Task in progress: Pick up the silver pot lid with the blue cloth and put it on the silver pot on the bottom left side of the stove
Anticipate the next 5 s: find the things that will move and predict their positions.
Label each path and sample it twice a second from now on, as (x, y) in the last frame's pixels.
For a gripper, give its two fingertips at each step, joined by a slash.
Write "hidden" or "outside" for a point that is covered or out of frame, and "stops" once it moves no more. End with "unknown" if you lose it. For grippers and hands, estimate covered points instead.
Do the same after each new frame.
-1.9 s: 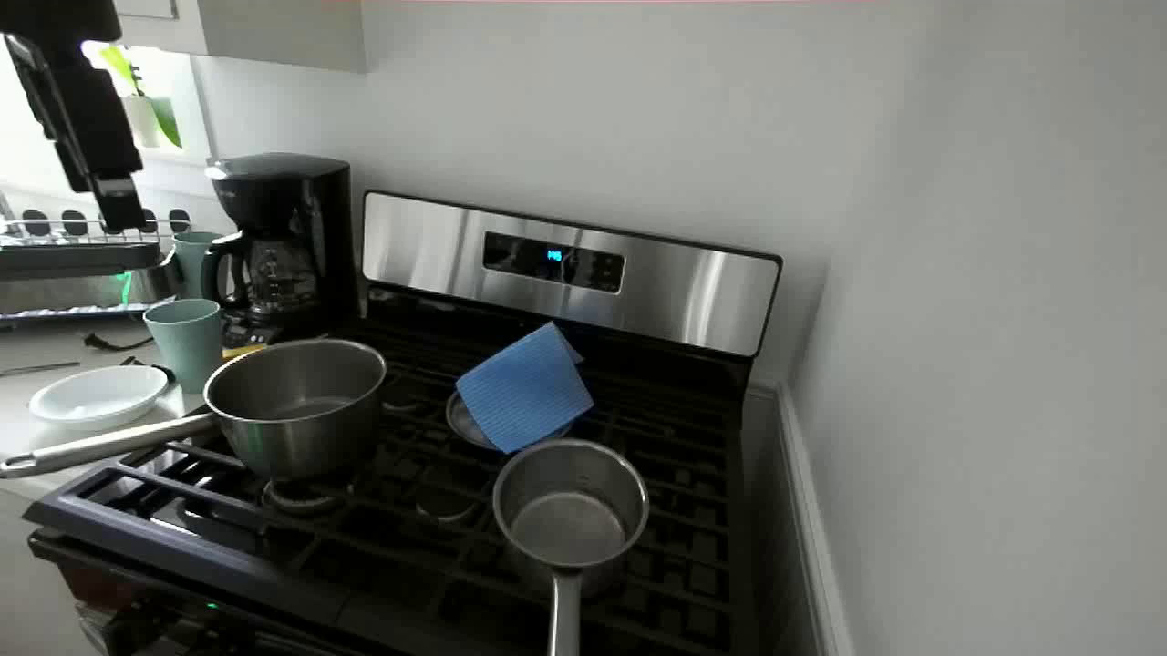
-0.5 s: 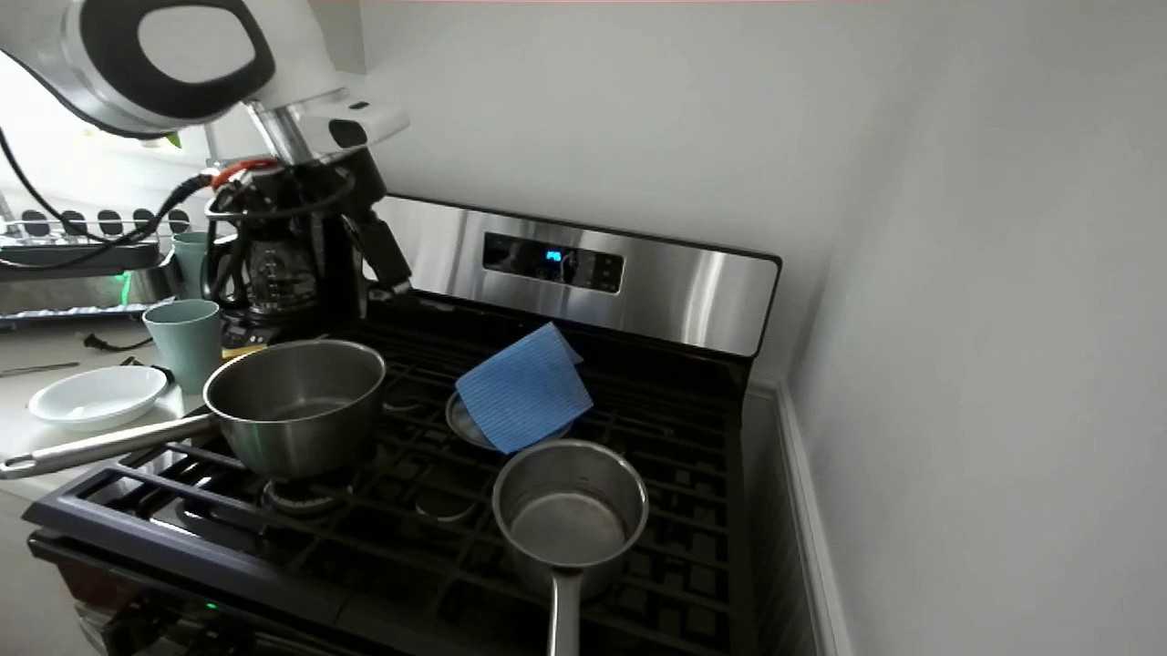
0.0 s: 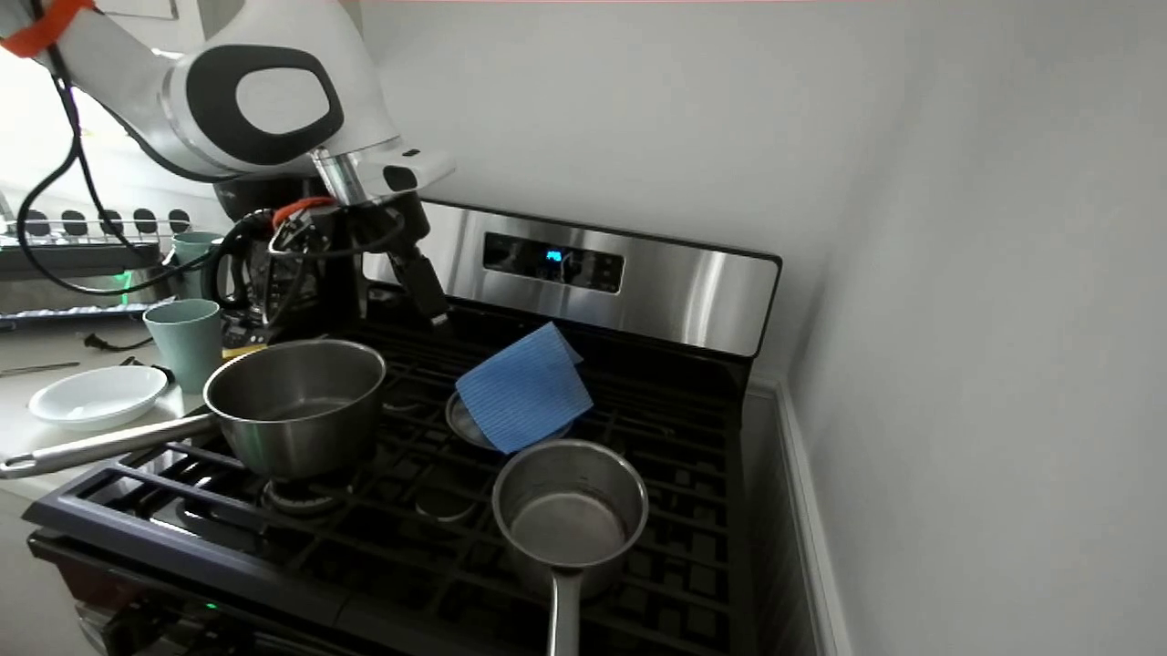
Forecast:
silver pot lid: (509, 417) (509, 417) (509, 417) (509, 417) (510, 415) (508, 410) (498, 389) (485, 360) (454, 339) (411, 338) (375, 347)
blue cloth: (525, 390) (525, 390) (525, 390) (525, 390) (526, 390) (524, 387) (515, 365) (502, 334) (471, 311) (427, 308) (392, 315)
gripper: (448, 338)/(430, 316) (453, 350)/(435, 327) (486, 367)/(466, 347) (518, 389)/(499, 370) (521, 402)/(513, 392) (517, 400)/(515, 397) (521, 385)/(519, 382) (512, 344)/(510, 342) (466, 328)/(464, 325) (427, 321)/(425, 318) (385, 331)/(383, 328)

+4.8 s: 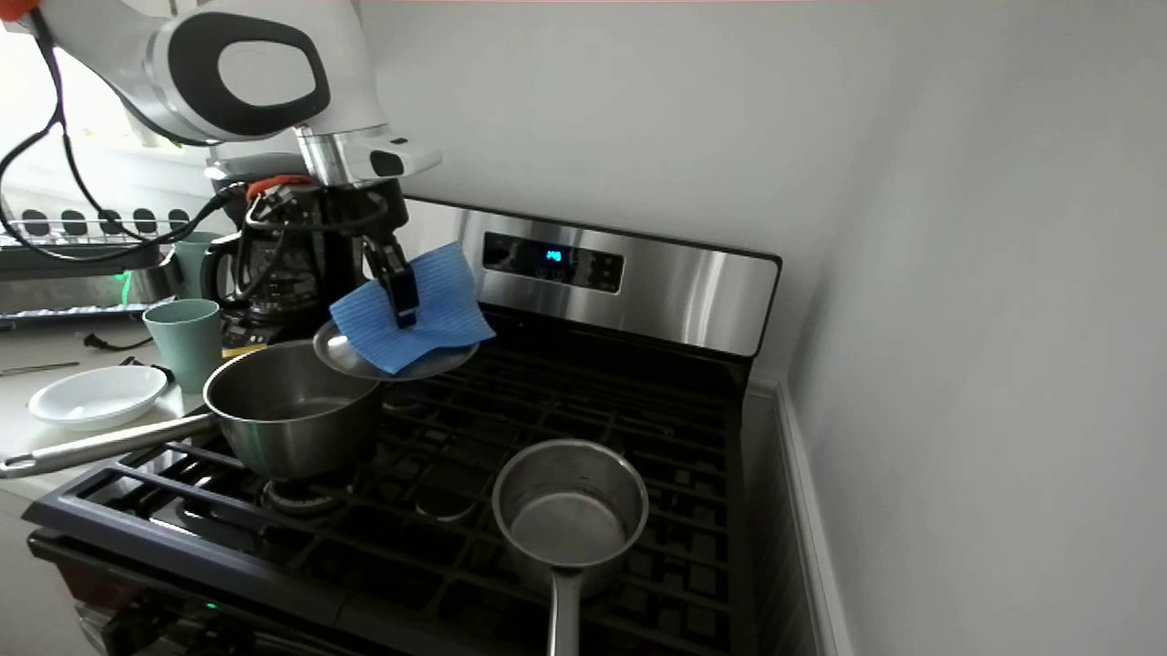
silver pot lid: (396, 343) (343, 354) (290, 365) (288, 371) (291, 379) stops
blue cloth: (412, 312) (361, 319) (309, 327) (308, 330) (309, 339) (307, 343) (310, 344) stops
gripper: (412, 329)/(409, 326) (350, 329)/(347, 326) (302, 344)/(301, 341) (304, 348)/(303, 345) (308, 355)/(307, 352) (304, 364)/(303, 361) (308, 361)/(307, 358) (309, 366)/(308, 363) (311, 369)/(304, 355) (316, 356)/(304, 333) (316, 319)/(302, 299)

